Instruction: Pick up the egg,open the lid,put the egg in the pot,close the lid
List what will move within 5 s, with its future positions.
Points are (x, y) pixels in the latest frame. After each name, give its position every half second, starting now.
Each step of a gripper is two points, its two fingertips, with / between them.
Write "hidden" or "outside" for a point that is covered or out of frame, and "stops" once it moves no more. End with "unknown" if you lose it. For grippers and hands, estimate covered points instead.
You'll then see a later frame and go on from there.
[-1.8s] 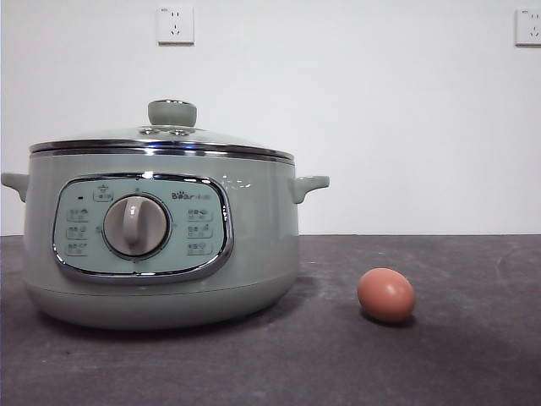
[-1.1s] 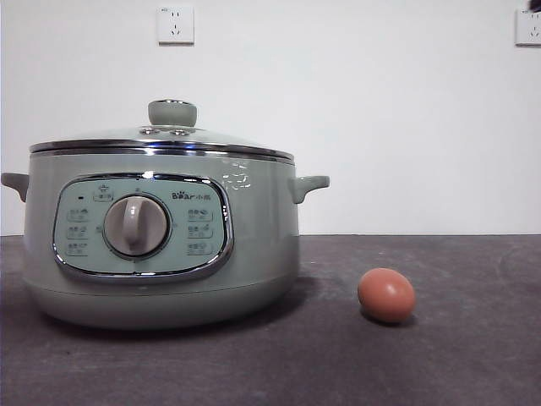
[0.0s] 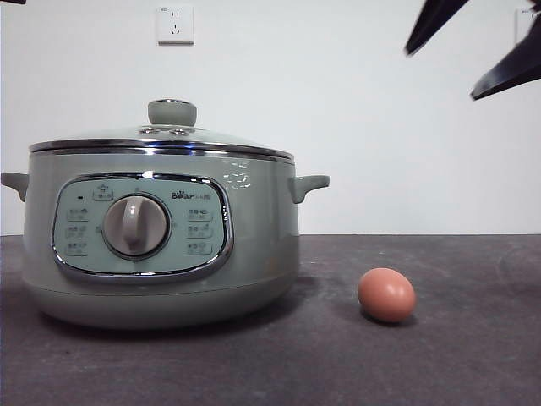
brown egg: (386, 295) (386, 295) (395, 290) (452, 181) (486, 137) (493, 134) (492, 133) (428, 76) (294, 58) hidden hidden
glass pot lid with knob: (163, 135) (163, 135) (163, 135) (163, 135) (163, 135) (163, 135) (163, 135) (156, 87) hidden hidden hidden
left gripper: outside outside outside (127, 49)/(168, 19) (147, 97)/(192, 80) (156, 121)/(204, 111) (156, 121)/(199, 115) (147, 64)/(188, 60) outside outside outside
right gripper: (407, 53)/(473, 97) (349, 225)/(423, 230) (362, 301)/(414, 292) (415, 191)/(476, 182) (446, 148)/(510, 138) (451, 145)/(516, 135) (449, 145)/(515, 135) (391, 81)/(452, 84) (263, 55)/(313, 73) (178, 150)/(222, 164) (153, 226)/(199, 234)

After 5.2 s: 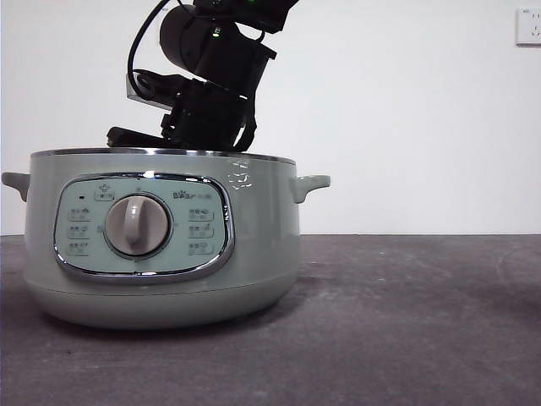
glass pot lid with knob: hidden hidden hidden (128, 60) (158, 123) (168, 133) (167, 134) (166, 134) stops
left gripper: outside outside outside (117, 23)/(164, 25) (152, 97)/(192, 93) (160, 117)/(201, 113) (158, 118)/(200, 114) (157, 117)/(200, 112) (158, 92)/(210, 80) outside outside
right gripper: (150, 240)/(199, 247) (154, 216)/(216, 224) outside outside outside outside outside outside outside outside (473, 1)/(478, 6)

